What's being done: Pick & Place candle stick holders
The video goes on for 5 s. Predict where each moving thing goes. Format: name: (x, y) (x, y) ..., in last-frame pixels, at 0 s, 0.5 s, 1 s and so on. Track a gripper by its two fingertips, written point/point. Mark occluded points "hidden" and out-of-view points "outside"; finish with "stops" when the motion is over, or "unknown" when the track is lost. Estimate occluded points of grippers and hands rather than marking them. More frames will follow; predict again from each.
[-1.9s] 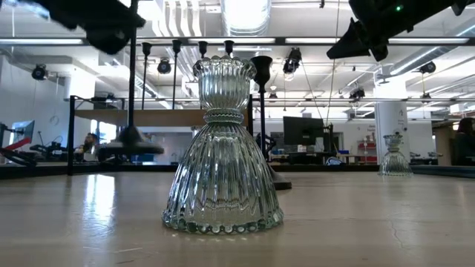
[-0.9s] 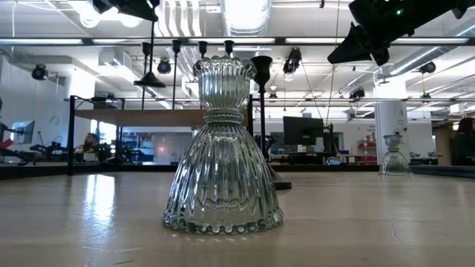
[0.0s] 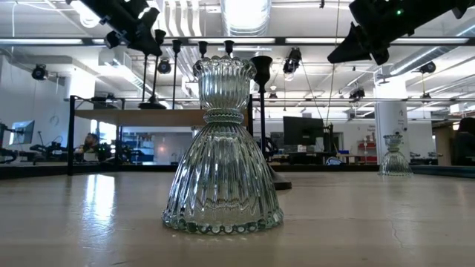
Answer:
robot's left gripper: (156, 53)/(157, 52) (163, 53)/(163, 53) (150, 60)/(151, 60) (150, 62)/(151, 62) (153, 63)/(154, 63) (151, 64)/(152, 63) (150, 67)/(153, 67) (145, 62)/(151, 60) (134, 45)/(140, 38) (116, 8)/outside (101, 3)/outside
robot's right gripper: (328, 60)/(330, 61) (329, 61)/(330, 62) (328, 60)/(329, 62) (327, 59)/(328, 60) (326, 57)/(328, 58) (326, 57)/(328, 58) (326, 57)/(328, 58) (326, 57)/(328, 59) (326, 57)/(328, 59) (317, 64)/(317, 66) (294, 95)/(292, 96)

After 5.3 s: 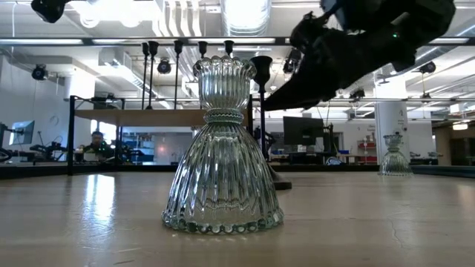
black metal candlestick: (263, 126) (260, 124) (263, 126) (263, 126) (261, 120) (223, 28) (216, 51) (208, 74) (212, 83) stops
robot's right gripper: (268, 104)/(267, 107) (264, 117)/(261, 123) (265, 104)/(262, 109) (260, 100)/(258, 105) (255, 99)/(255, 99) (222, 11)/(222, 11) (212, 36)/(212, 36) (205, 61)/(205, 61) (209, 71)/(209, 71) (210, 74)/(210, 74) (210, 76)/(211, 76)

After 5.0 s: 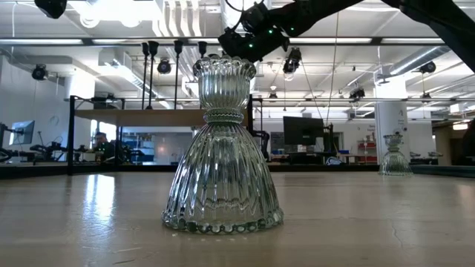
ribbed glass candle holder: (395, 156) (395, 156) (395, 156) (395, 156) (395, 156) (395, 156) (395, 156) (395, 156) (395, 156) (394, 156) (393, 141)
robot's left gripper: (105, 0)/outside (105, 0)/outside (105, 0)/outside (105, 0)/outside (105, 0)/outside (105, 0)/outside (109, 4)/outside (114, 10)/outside stops
robot's right gripper: (210, 76)/(211, 76) (208, 74)/(210, 76) (209, 70)/(214, 75) (226, 51)/(227, 56) (288, 33)/(288, 38) (366, 61)/(369, 63) (377, 103)/(381, 103) (377, 129)/(383, 126) (385, 136)/(390, 133) (385, 143)/(389, 141) (390, 140)/(390, 139)

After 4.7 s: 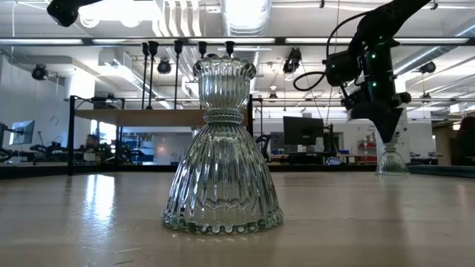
ribbed glass candle holder: (392, 156) (393, 131) (323, 42) (242, 7) (209, 10) (207, 10) (209, 8) (206, 9) (205, 10) (208, 12) (209, 17)
robot's left gripper: (114, 11)/outside (112, 8)/outside outside (95, 12)/outside (124, 19)/outside (177, 16)/outside (212, 11)/outside outside outside stops
robot's right gripper: (386, 142)/(387, 142) (390, 120)/(390, 120) (341, 23)/(341, 23) outside outside outside outside outside outside outside outside

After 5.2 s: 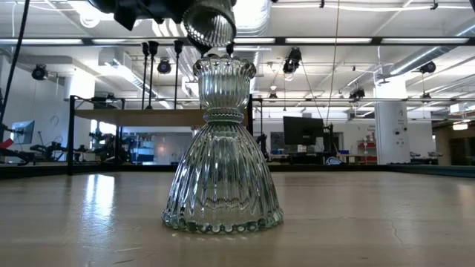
ribbed glass candle holder: (210, 19) (210, 37) (214, 51) (219, 65) hidden hidden hidden hidden hidden hidden hidden
robot's left gripper: (228, 2)/outside (226, 33)/(222, 22) (225, 60)/(226, 56) (222, 60)/(226, 57) (221, 74)/(225, 71) (226, 85)/(230, 83) (228, 85)/(233, 83) (229, 88)/(234, 86) stops
robot's right gripper: outside/(271, 0) (320, 22)/(317, 27) (331, 52)/(331, 55) (334, 68)/(335, 71) (332, 70)/(333, 72) (324, 67)/(325, 69) (323, 68)/(324, 70) stops

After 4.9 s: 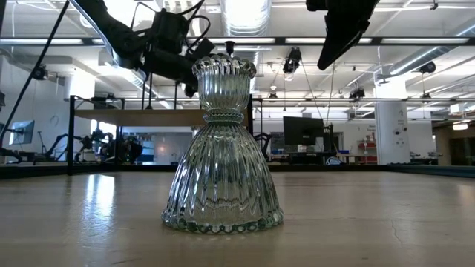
robot's left gripper: (229, 89)/(237, 86) (226, 89)/(233, 85) (217, 87)/(224, 83) (201, 76)/(204, 68) (165, 88)/(162, 80) (160, 126)/(158, 124) (181, 143)/(183, 143) (205, 145)/(209, 145) (210, 147)/(214, 146) (203, 120)/(206, 116) (183, 62)/(189, 61)
robot's right gripper: (320, 67)/(321, 69) (321, 68)/(322, 70) (322, 69)/(322, 71) (326, 73)/(326, 75) (343, 98)/(342, 99) (334, 91)/(334, 93) (326, 88)/(326, 90) stops

